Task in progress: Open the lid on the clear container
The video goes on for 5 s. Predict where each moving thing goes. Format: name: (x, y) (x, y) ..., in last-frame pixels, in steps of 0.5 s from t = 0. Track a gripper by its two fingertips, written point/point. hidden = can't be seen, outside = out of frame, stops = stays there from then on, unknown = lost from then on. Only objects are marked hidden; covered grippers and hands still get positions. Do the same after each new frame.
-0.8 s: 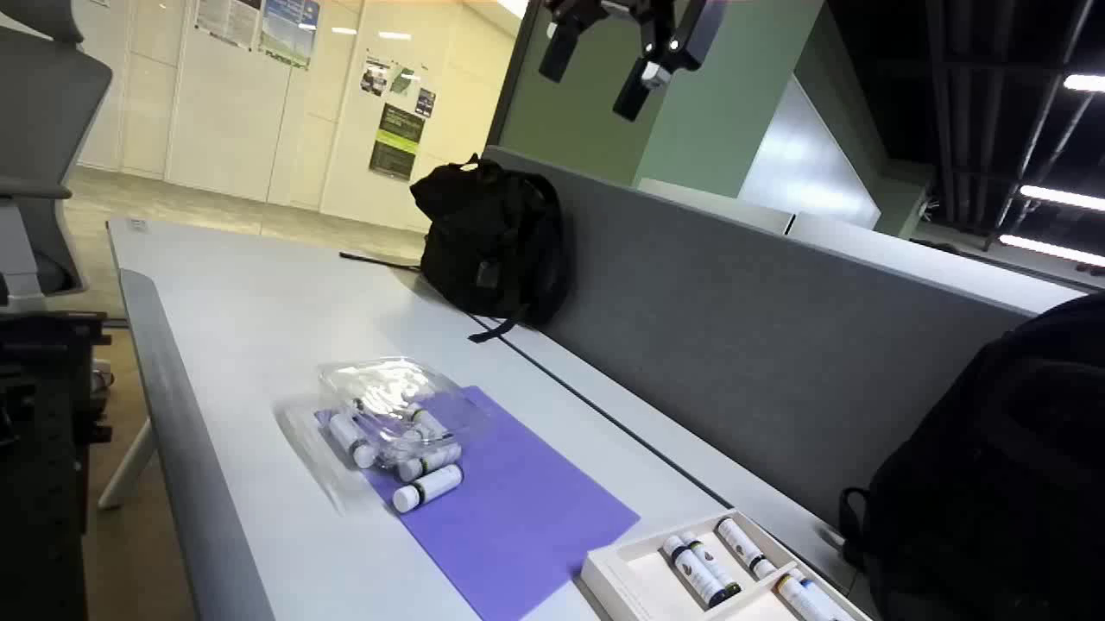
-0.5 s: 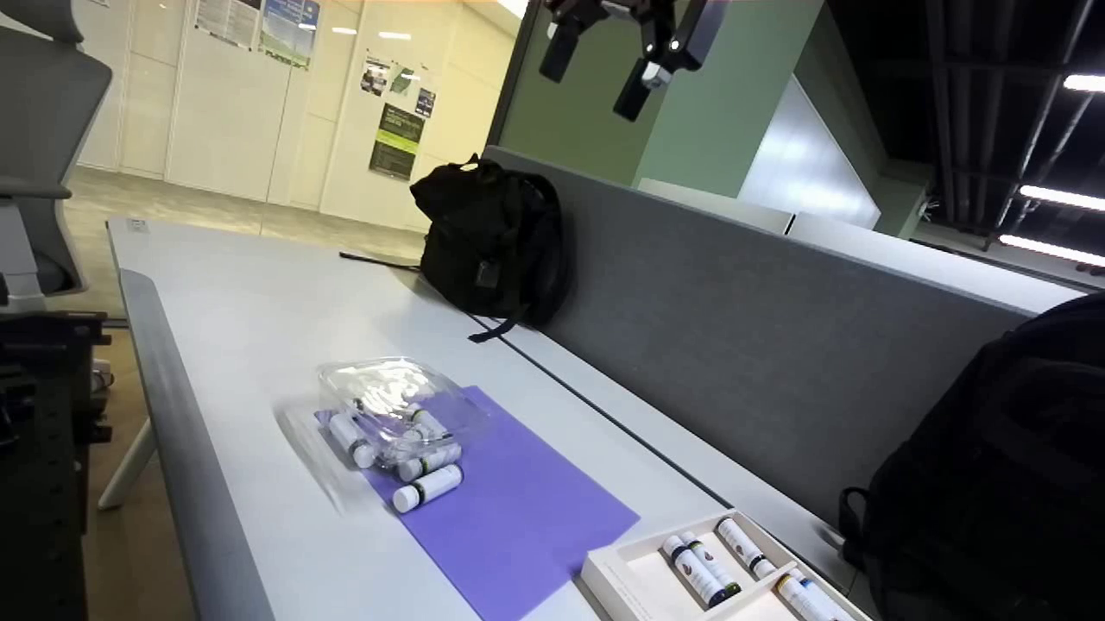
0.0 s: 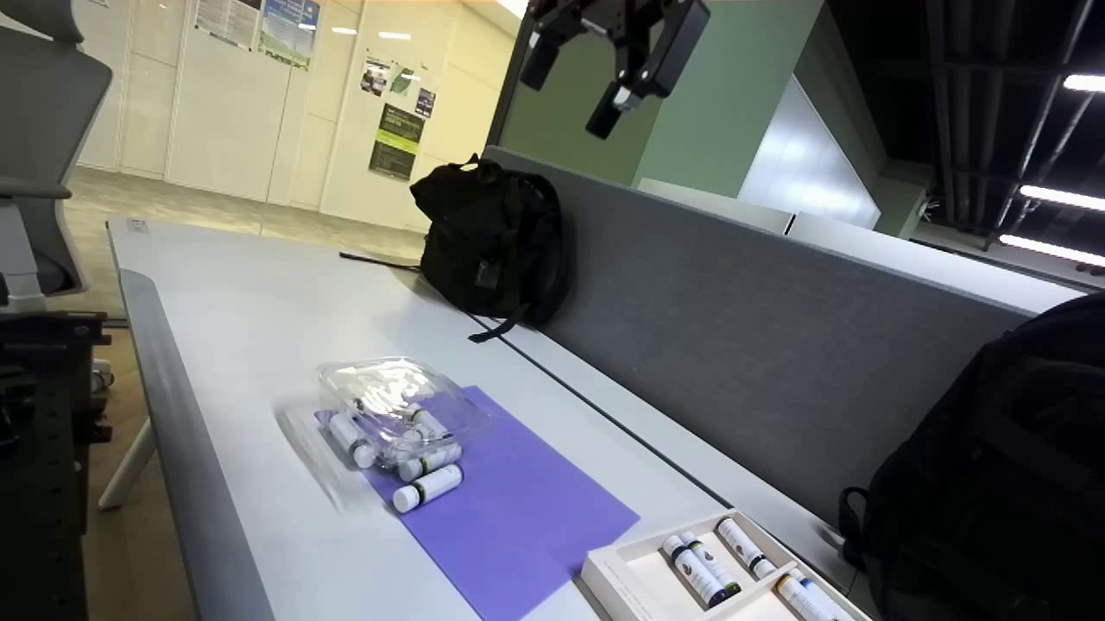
gripper: (595, 136)/(533, 90) (470, 255)/(434, 183) (404, 375)/(381, 295) (407, 396)/(385, 315) (408, 437)/(394, 349) (417, 464)/(408, 375) (420, 464)/(412, 378) (417, 466)/(410, 381) (418, 452)/(413, 369) (425, 412)/(426, 329) (439, 400)/(431, 318)

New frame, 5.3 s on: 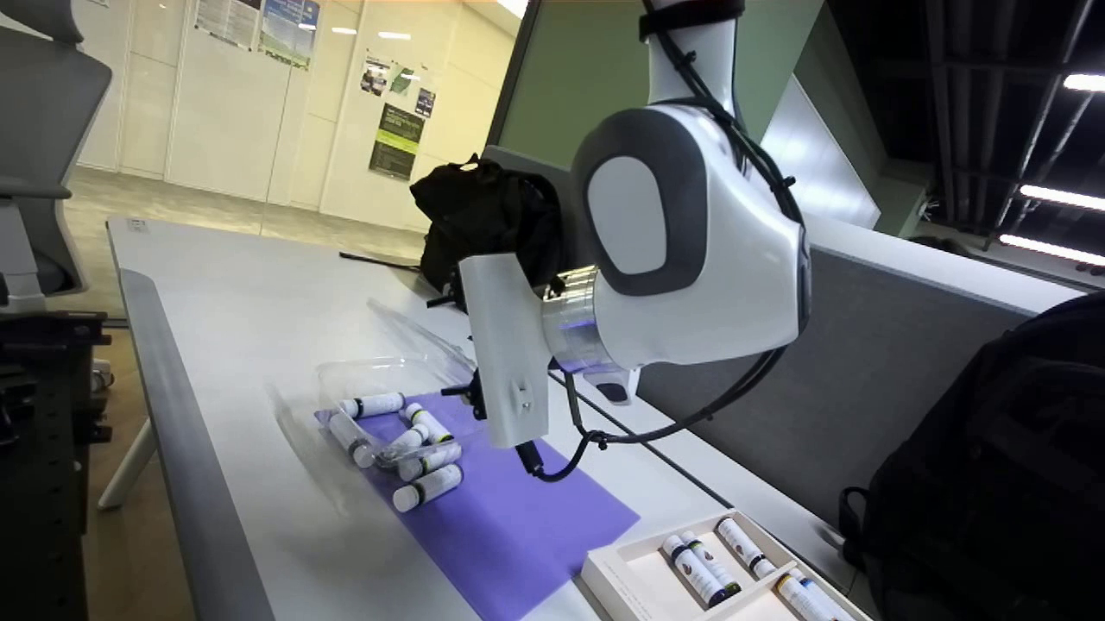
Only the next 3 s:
clear plastic container with hinged lid: (404, 398) (412, 387) (420, 385) (425, 402) (425, 421) stops
small white bottle with white cap: (428, 488) (428, 488) (430, 490) (443, 501) (459, 517) (473, 529) (482, 536)
small white bottle with white cap: (352, 440) (354, 441) (360, 445) (375, 450) stops
small white bottle with white cap: (430, 461) (432, 459) (438, 459) (452, 457) stops
small white bottle with white cap: (401, 448) (404, 448) (410, 450) (423, 452) stops
gripper: (447, 391)/(432, 312) (472, 366)/(447, 296) (497, 361)/(459, 300) (503, 337)/(466, 277) (502, 295)/(475, 229) (541, 319)/(508, 256) (541, 314)/(499, 255)

